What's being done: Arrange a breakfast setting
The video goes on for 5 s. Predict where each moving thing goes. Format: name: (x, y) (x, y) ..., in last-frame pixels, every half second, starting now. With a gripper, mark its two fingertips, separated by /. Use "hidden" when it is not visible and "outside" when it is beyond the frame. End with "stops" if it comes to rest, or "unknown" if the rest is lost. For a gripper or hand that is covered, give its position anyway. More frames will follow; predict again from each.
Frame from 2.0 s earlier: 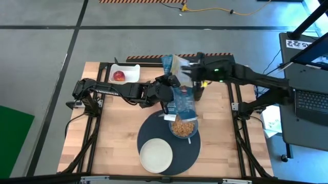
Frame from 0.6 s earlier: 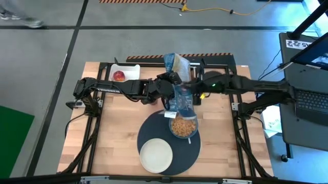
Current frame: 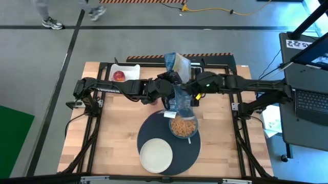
blue cereal box: (179, 85) (179, 85) (179, 86) (179, 86) (179, 88) (178, 90) (179, 90) (177, 85) (175, 80) (174, 74) (173, 67)
robot's left gripper: (173, 70)/(172, 71) (174, 70)/(172, 71) (174, 71)/(173, 72) (174, 72)/(172, 72) (174, 74)/(173, 74) (174, 76)/(173, 76) (175, 78)/(174, 78) (172, 75)/(171, 75) (163, 62)/(163, 63) (154, 56)/(154, 58) (153, 56)/(153, 58)
robot's right gripper: (181, 89)/(181, 87) (181, 89)/(181, 87) (184, 85)/(184, 84) (183, 93)/(183, 91) (183, 92)/(183, 91) (183, 92)/(183, 90) (186, 92)/(186, 90) (194, 84)/(195, 82) (219, 63)/(221, 61) (218, 64)/(219, 62) (217, 63)/(218, 61)

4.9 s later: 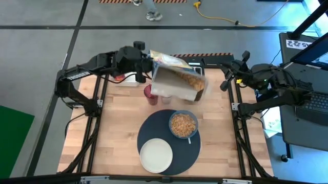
blue cereal box: (174, 73) (168, 40) (169, 45) (169, 41) (169, 39) (168, 38) (167, 40) (168, 44) (169, 48) (167, 54) (166, 58)
robot's left gripper: (153, 58)/(153, 59) (149, 46)/(149, 47) (152, 50)/(152, 50) (150, 42)/(150, 42) (149, 42)/(149, 42) (150, 42)/(150, 43) (152, 45)/(153, 49) (157, 48)/(158, 54) (158, 49)/(160, 54) (156, 57)/(158, 62) (154, 64)/(155, 69)
robot's right gripper: (216, 64)/(218, 62) (217, 63)/(218, 61) (214, 63)/(215, 62) (206, 61)/(207, 59) (193, 45)/(194, 44) (190, 39)/(191, 37) (188, 41)/(189, 39) (186, 43)/(187, 41) (185, 45)/(186, 44) (180, 53)/(181, 52) (180, 57)/(181, 56)

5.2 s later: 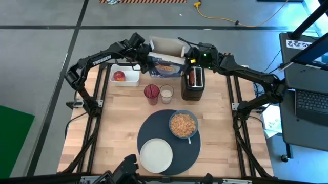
blue cereal box: (166, 59) (163, 62) (163, 63) (163, 64) stops
robot's left gripper: (153, 63)/(154, 68) (150, 64)/(152, 70) (149, 63)/(152, 70) (145, 63)/(148, 71) (140, 58)/(144, 67) (127, 54)/(133, 63) (124, 63)/(131, 69) (126, 73)/(133, 79) (128, 70)/(134, 77) stops
robot's right gripper: (180, 57)/(181, 55) (177, 62)/(177, 61) (176, 63)/(177, 61) (178, 60)/(179, 59) (179, 59)/(180, 58) (186, 54)/(187, 53) (197, 65)/(198, 63) (192, 76)/(196, 72) (191, 75)/(195, 73) (189, 75)/(191, 74) (190, 71)/(190, 71)

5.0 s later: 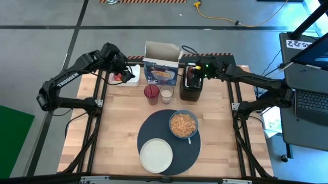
bagel half: (190, 76) (189, 67) (174, 94) (162, 132) (160, 154) (159, 159) (161, 162) (160, 158) (159, 156) stops
robot's left gripper: (129, 69)/(135, 76) (129, 69)/(135, 76) (130, 70)/(135, 77) (130, 71)/(136, 77) (131, 76)/(136, 82) (129, 80)/(133, 87) (129, 80)/(133, 88) (129, 80)/(133, 88) (129, 80)/(133, 88) (128, 81)/(132, 88) (119, 75)/(125, 83)
robot's right gripper: (190, 71)/(190, 71) (192, 66)/(192, 66) (179, 93)/(179, 93) (167, 131)/(167, 131) (164, 153)/(164, 153) (161, 157)/(161, 157) (165, 162)/(165, 162) (165, 163)/(165, 162) (164, 161)/(163, 160) (163, 161)/(162, 157) (172, 136)/(171, 133)

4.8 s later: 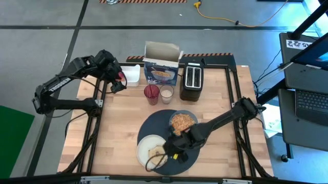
red apple: (119, 77) (119, 77) (119, 77) (119, 77) (119, 77) (120, 77) (120, 77) (119, 75) (122, 73) (129, 95) (140, 123)
robot's left gripper: (122, 79)/(127, 88) (115, 72)/(123, 77) (115, 71)/(124, 74) (115, 70)/(124, 74) (115, 72)/(124, 75) (115, 75)/(125, 78) (117, 76)/(125, 79) (115, 73)/(123, 76) (119, 65)/(126, 70) (126, 87)/(127, 97) (140, 115)/(136, 127)
robot's right gripper: (169, 151)/(167, 147) (181, 124)/(180, 122) (193, 114)/(192, 111) (195, 110)/(194, 108) (195, 110)/(195, 107) (195, 111)/(194, 108) (193, 112)/(193, 109) (193, 111)/(193, 109) (191, 108)/(191, 105) stops

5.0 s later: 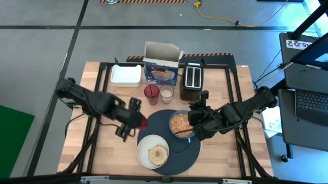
red apple: (140, 123) (144, 133) (145, 139) hidden hidden hidden hidden (146, 145) stops
robot's left gripper: (140, 115)/(136, 127) (146, 128)/(139, 137) (148, 135)/(141, 145) (148, 138)/(143, 148) (149, 138)/(143, 149) (149, 138)/(143, 148) (148, 138)/(143, 150) (143, 132)/(138, 146) (143, 123)/(141, 138) (148, 103)/(151, 114) (144, 87)/(149, 94)
robot's right gripper: (190, 106)/(190, 103) (189, 101)/(190, 99) (190, 96)/(191, 94) (195, 101)/(196, 99) (197, 105)/(198, 103) (197, 105)/(198, 102) (197, 105)/(198, 102) (197, 104)/(198, 102) (195, 104)/(196, 102) (181, 110)/(181, 108) (157, 117)/(156, 114)

